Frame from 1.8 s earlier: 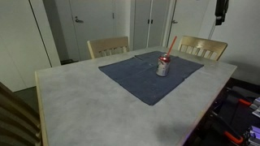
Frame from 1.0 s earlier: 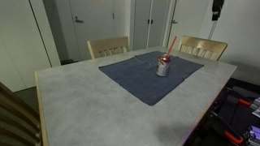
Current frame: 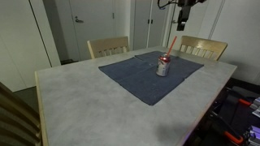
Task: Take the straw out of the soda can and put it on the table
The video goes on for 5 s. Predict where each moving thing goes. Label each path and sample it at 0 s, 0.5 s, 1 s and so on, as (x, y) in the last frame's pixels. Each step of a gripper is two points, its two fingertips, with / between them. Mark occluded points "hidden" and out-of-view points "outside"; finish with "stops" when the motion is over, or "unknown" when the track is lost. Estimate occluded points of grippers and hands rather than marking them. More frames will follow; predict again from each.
gripper: (179, 30)/(181, 30) (175, 41)/(177, 42) (175, 40)/(176, 41) (172, 34)/(174, 34) (170, 40)/(172, 39) (170, 43)/(172, 42) (171, 43)/(172, 42) (171, 45)/(172, 45) (171, 45)/(171, 45) (173, 43)/(174, 41) (178, 44)/(177, 41)

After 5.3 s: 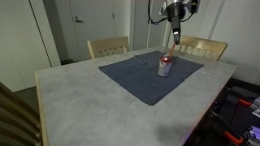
gripper: (178, 44)/(177, 42) (178, 46)/(177, 44) (179, 45)/(177, 44) (189, 44)/(181, 43) (195, 41)/(185, 43) (185, 38)/(175, 41) (178, 40)/(172, 42) (178, 43)/(172, 44) (177, 46)/(175, 46) stops

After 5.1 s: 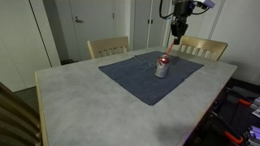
orange straw: (167, 54) (168, 50) (168, 46) (168, 42) (171, 41) (175, 38) (176, 36) (176, 35) (175, 33) (171, 26) (166, 19)
gripper: (177, 44)/(176, 44) (179, 39)/(178, 39) (179, 32)/(179, 33) (178, 29)/(178, 30) (182, 27)/(182, 27) (187, 24)/(187, 24) (188, 22)/(187, 22) (187, 21)/(187, 21) (187, 18)/(186, 18) (183, 11)/(182, 11) (177, 2)/(177, 2)

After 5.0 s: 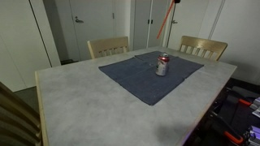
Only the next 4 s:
orange straw: (166, 19) (154, 23) (143, 31) (133, 40) (131, 49) (131, 50) (133, 51) (143, 68) (145, 73)
gripper: (177, 2)/(177, 2) (163, 8)/(163, 8) (148, 18)/(149, 18) (138, 28)/(139, 29) (136, 39)/(136, 39) (135, 39)/(135, 40) (137, 41)/(139, 42) (138, 33)/(141, 34) (142, 19)/(145, 19)

